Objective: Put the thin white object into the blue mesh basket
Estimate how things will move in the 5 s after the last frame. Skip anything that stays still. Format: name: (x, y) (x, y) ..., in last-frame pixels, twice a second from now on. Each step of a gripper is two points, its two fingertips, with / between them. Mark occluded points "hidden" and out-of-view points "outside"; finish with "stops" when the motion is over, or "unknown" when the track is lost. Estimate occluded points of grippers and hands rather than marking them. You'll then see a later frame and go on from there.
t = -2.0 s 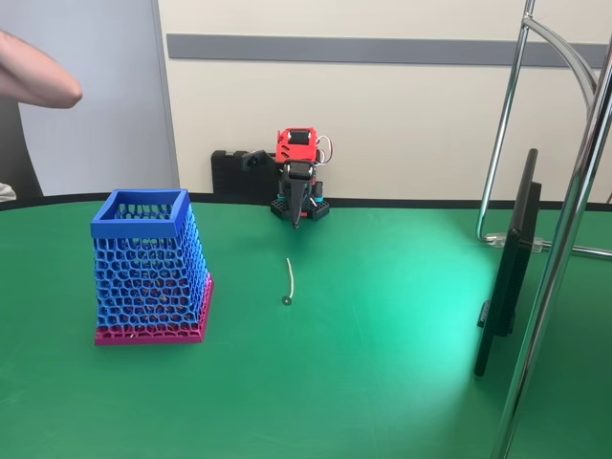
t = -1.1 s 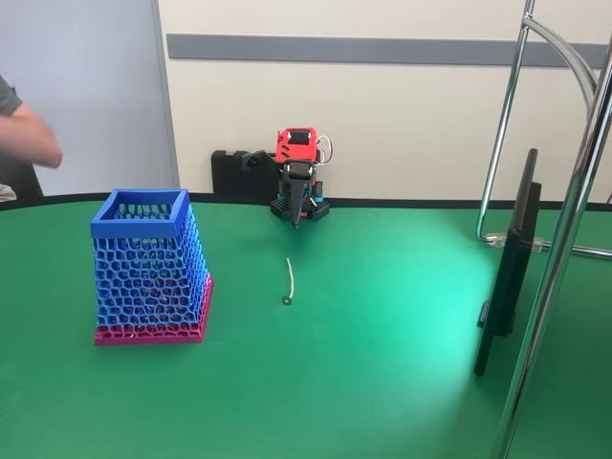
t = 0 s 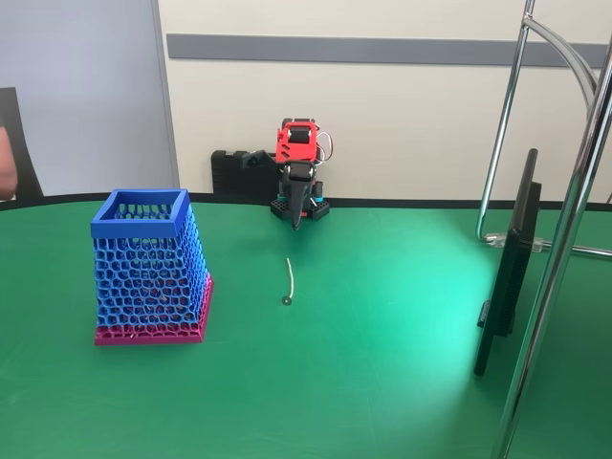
white wick with metal tab: (290, 283) (290, 283) (290, 283) (290, 283) (290, 283) (290, 283) (290, 283) (290, 283) (290, 283) (293, 283) (310, 283)
gripper: (296, 232)/(296, 232) (298, 227)/(298, 227) (293, 229)/(293, 229) (280, 247)/(280, 247) (271, 267)/(277, 268) (273, 273)/(279, 274) (283, 284)/(290, 284) (284, 291)/(291, 292) (284, 296)/(291, 297) (284, 298)/(291, 299) (284, 301)/(291, 302)

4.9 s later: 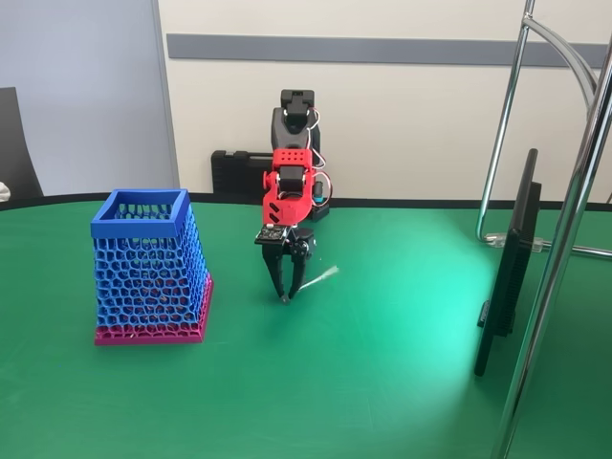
white wick with metal tab: (310, 283) (310, 283) (311, 280) (297, 269) (243, 210) (179, 155) (149, 144) (129, 147) (160, 197) (176, 198) (174, 198)
gripper: (284, 300)/(291, 301) (284, 301)/(286, 302) (283, 301)/(284, 301) (276, 288)/(276, 288) (204, 202)/(204, 202) (143, 103)/(143, 103) (126, 104)/(126, 104) (106, 109)/(106, 109) (136, 165)/(138, 166) (188, 166)/(198, 172) (194, 158)/(201, 163)

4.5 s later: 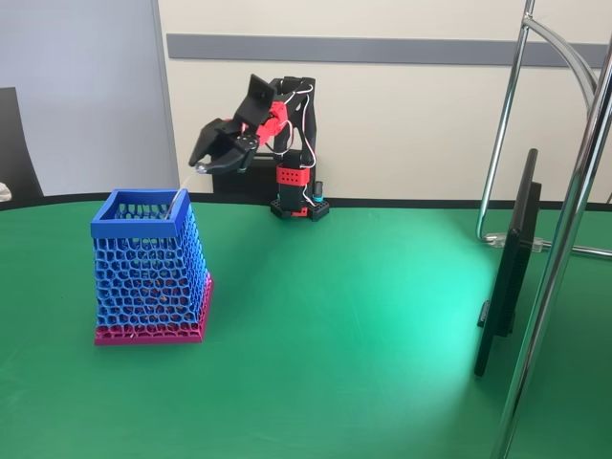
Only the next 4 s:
gripper: (188, 166)/(198, 172) (194, 158)/(201, 163) (164, 164)/(169, 168) (145, 167)/(149, 171) (154, 169)/(164, 178) (207, 174)/(226, 184) (250, 199)/(273, 201) (277, 202)/(290, 196) (295, 217)/(295, 217)

